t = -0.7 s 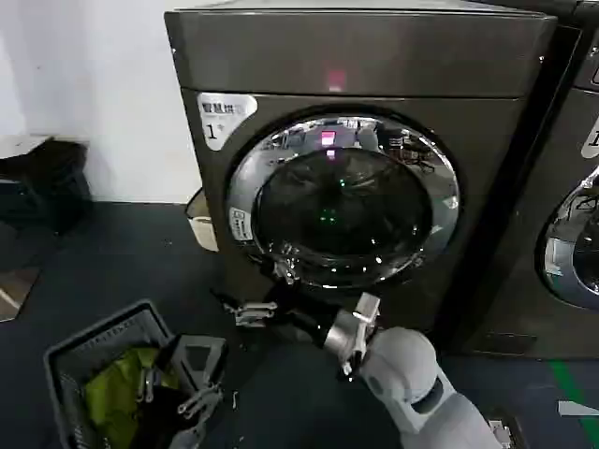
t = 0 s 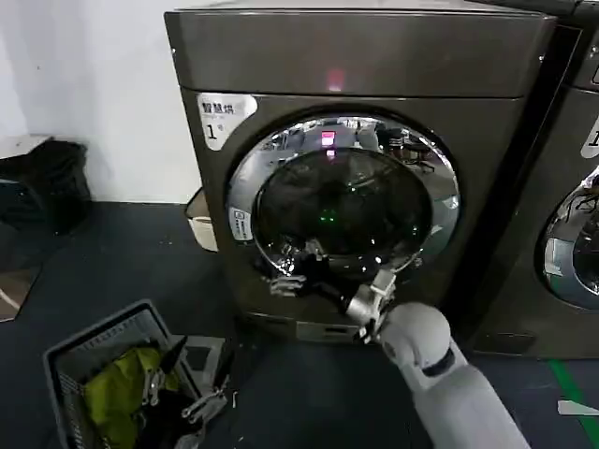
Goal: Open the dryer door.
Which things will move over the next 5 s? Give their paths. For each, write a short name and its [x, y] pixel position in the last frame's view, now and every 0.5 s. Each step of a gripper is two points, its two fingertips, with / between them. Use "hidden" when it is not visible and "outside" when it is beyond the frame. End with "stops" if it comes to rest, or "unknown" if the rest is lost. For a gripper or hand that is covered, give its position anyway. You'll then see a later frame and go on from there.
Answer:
round dryer door with chrome rim: [343, 202] [343, 202] [343, 202] [342, 203] [341, 207] [341, 220] [343, 235] [352, 253] [357, 262] [360, 267] [363, 273]
left gripper: [186, 337]/[234, 351] [187, 338]/[234, 352] [189, 338]/[235, 353] [187, 337]/[233, 351] [165, 329]/[208, 340] [128, 307]/[170, 316] [89, 274]/[131, 283] [108, 249]/[145, 259] [160, 247]/[192, 264] [216, 250]/[245, 276] [273, 253]/[298, 288]
right gripper: [253, 271]/[277, 245] [246, 267]/[270, 241] [239, 262]/[262, 236] [233, 262]/[256, 236] [230, 276]/[253, 245] [233, 306]/[249, 266] [253, 360]/[255, 312] [278, 396]/[276, 344] outside outside outside

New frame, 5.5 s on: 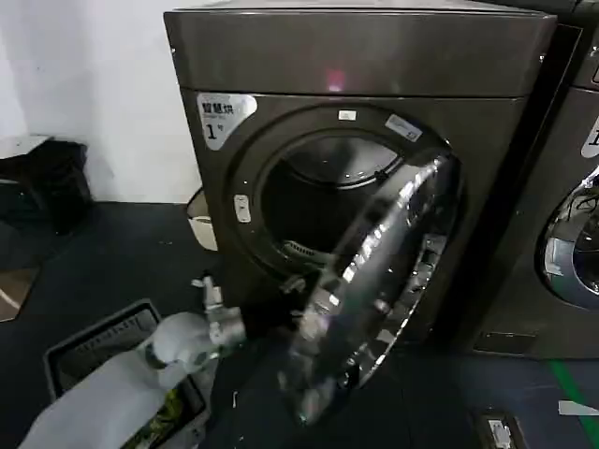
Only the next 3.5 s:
round dryer door with chrome rim: [376, 281] [498, 314] [556, 305] [570, 285] stops
left gripper: [328, 272]/[343, 311] [408, 303]/[424, 348] [462, 295]/[488, 340] [493, 267]/[521, 311] [466, 242]/[493, 287] [372, 254]/[383, 301] [257, 271]/[251, 325] [171, 293]/[152, 338]

